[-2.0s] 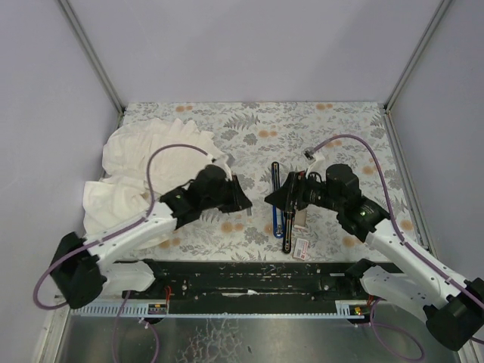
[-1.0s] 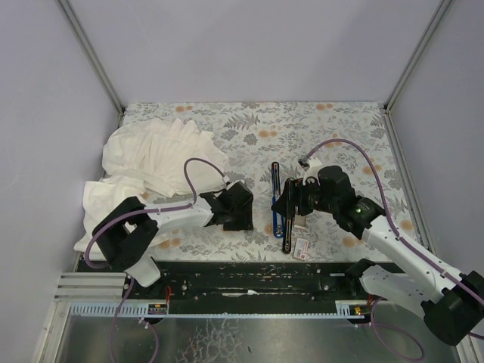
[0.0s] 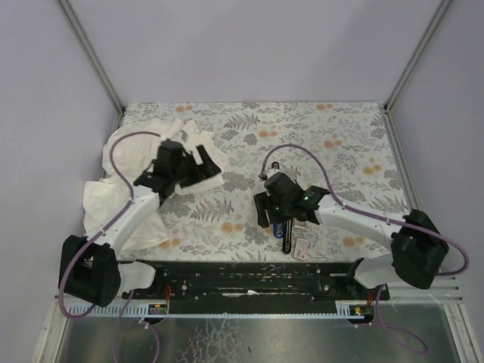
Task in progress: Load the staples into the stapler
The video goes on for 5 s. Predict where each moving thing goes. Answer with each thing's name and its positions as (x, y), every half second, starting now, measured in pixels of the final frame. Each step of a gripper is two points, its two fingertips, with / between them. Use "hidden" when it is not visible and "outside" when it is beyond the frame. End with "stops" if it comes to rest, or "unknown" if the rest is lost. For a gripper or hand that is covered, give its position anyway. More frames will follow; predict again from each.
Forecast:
robot's left gripper: (200, 177)/(220, 169) (173, 165)/(193, 157) (171, 165)/(192, 157) (171, 165)/(192, 157) stops
robot's right gripper: (259, 222)/(275, 217) (243, 227)/(254, 222) (245, 227)/(250, 224) (245, 225)/(248, 224) (278, 187)/(281, 187) (292, 186)/(295, 186) stops

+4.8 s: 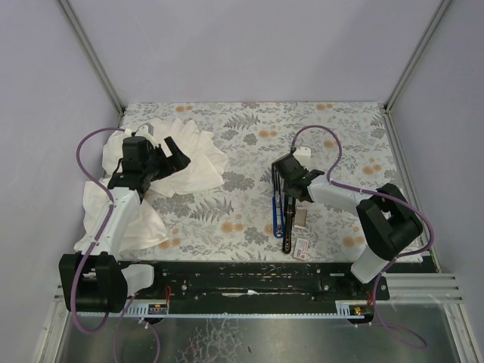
blue stapler: (277, 200) (277, 200) (277, 200) (277, 200) (277, 200) (277, 200) (274, 202) (268, 205) (259, 211) (249, 216) (246, 217)
white and red staple box: (301, 249) (301, 249) (301, 249) (301, 249) (301, 249) (301, 249) (301, 249) (315, 247) stops
robot's left gripper: (168, 167)/(189, 159) (169, 167)/(189, 159) (169, 168)/(189, 159) (169, 168)/(189, 159) (169, 168)/(189, 159) (169, 168)/(190, 160) (171, 169)/(191, 160) (178, 175)/(196, 166) (198, 189)/(210, 179) (211, 192)/(222, 182) (220, 189)/(224, 186)
robot's right gripper: (293, 186)/(296, 187) (291, 183)/(294, 184) (292, 185)/(294, 186) (291, 186)/(294, 187) (287, 186)/(299, 187) (269, 177)/(284, 176) (267, 186)/(276, 184) (254, 193)/(259, 190) (233, 203)/(238, 200) (231, 208)/(234, 204) (231, 209)/(234, 205)

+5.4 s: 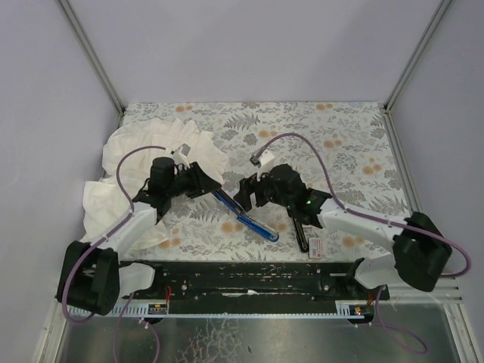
blue stapler: (246, 216) (241, 218) (240, 221) (244, 224) (247, 227) (247, 227) (248, 227) (249, 230) (252, 231) (256, 234) (259, 237)
robot's left gripper: (217, 186)/(221, 184) (211, 192)/(217, 192) (213, 191)/(220, 192) (227, 196)/(236, 198) (240, 205)/(256, 212) (251, 208)/(268, 224) (245, 213)/(257, 232) (246, 224)/(255, 233) (238, 243)/(243, 246) (245, 250)/(250, 252) (252, 254)/(257, 254)
robot's right gripper: (235, 197)/(252, 186) (272, 224)/(285, 226) (264, 229)/(272, 230) (262, 230)/(267, 231) (262, 227)/(267, 228) (269, 228)/(279, 229) (277, 226)/(292, 225) (280, 222)/(299, 221) (281, 216)/(301, 219) (267, 221)/(283, 230) (258, 224)/(273, 235)

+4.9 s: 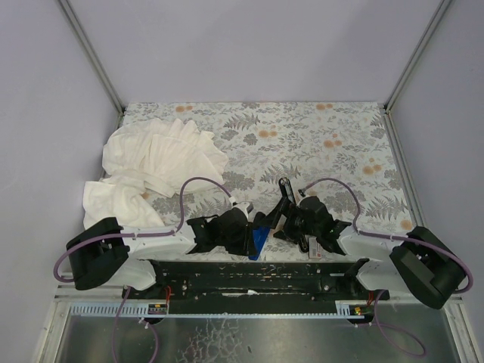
blue stapler: (259, 237) (259, 237) (259, 237) (256, 211) (263, 169) stops
black stapler: (294, 215) (294, 215) (294, 215) (294, 215) (294, 215) (294, 215) (295, 215) (287, 217) stops
white and red staple box: (315, 247) (315, 247) (315, 247) (315, 247) (315, 247) (315, 247) (317, 247) (330, 248) stops
cardboard staple tray: hidden hidden hidden (306, 216) (306, 216) (306, 216) (306, 216) hidden (298, 200) hidden hidden
robot's left gripper: (252, 253)/(257, 254) (252, 255)/(256, 255) (252, 254)/(257, 254) (248, 225)/(253, 225) (252, 179)/(263, 180) (227, 178)/(248, 179) (201, 181)/(224, 180) (198, 186)/(220, 187) (256, 198)/(272, 209) (291, 205)/(300, 215) (289, 207)/(296, 215)
robot's right gripper: (259, 223)/(273, 234) (255, 222)/(262, 227) (252, 218)/(265, 228) (277, 197)/(296, 205) (291, 211)/(312, 213) (278, 190)/(297, 188) (270, 190)/(288, 186) (239, 222)/(255, 212) (296, 180)/(318, 183) (322, 190)/(342, 202) (319, 193)/(337, 206)

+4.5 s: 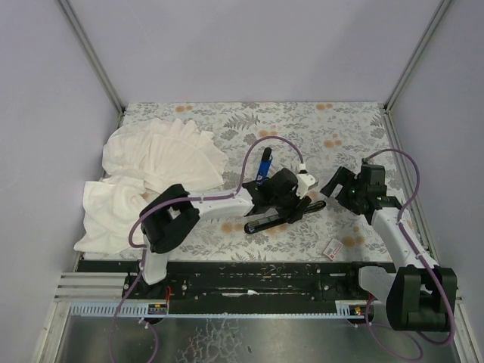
black stapler: (284, 217) (284, 217) (284, 218) (279, 223) (281, 225) (281, 227) (286, 222) (287, 222) (287, 219) (283, 221) (278, 224)
robot's left gripper: (291, 206)/(300, 216) (289, 207)/(296, 215) (292, 209)/(295, 213) (286, 215)/(290, 219) (289, 217)/(292, 221) (287, 218)/(292, 223) (265, 224)/(276, 235) (259, 235)/(266, 242) (261, 233)/(265, 236) stops
robot's right gripper: (322, 191)/(341, 203) (318, 193)/(337, 206) (316, 197)/(334, 210) (307, 200)/(321, 213) (304, 200)/(313, 208) (304, 201)/(308, 205) (311, 193)/(317, 195) (312, 193)/(317, 194) (308, 193)/(314, 195) (298, 191)/(311, 191) (299, 188)/(314, 191)

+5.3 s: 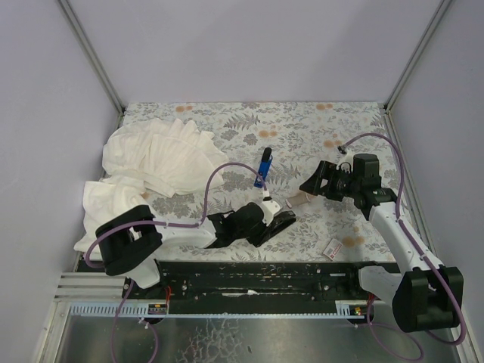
black stapler: (275, 228) (275, 228) (277, 227) (278, 227) (279, 227) (282, 227) (286, 228) (290, 228) stops
robot's left gripper: (263, 230)/(269, 237) (261, 220)/(275, 234) (266, 230)/(270, 234) (271, 232)/(277, 233) (273, 231)/(279, 233) (267, 234)/(283, 238) (250, 232)/(270, 236) (244, 223)/(265, 226) (237, 215)/(258, 217) (192, 186)/(214, 180) (141, 191)/(162, 178)
robot's right gripper: (300, 187)/(316, 191) (301, 191)/(318, 196) (297, 209)/(311, 218) (278, 217)/(290, 232) (266, 221)/(276, 238) (269, 225)/(274, 236) (273, 225)/(278, 236) (274, 216)/(284, 234) (288, 211)/(303, 227) (319, 176)/(342, 186) (344, 183)/(367, 193)

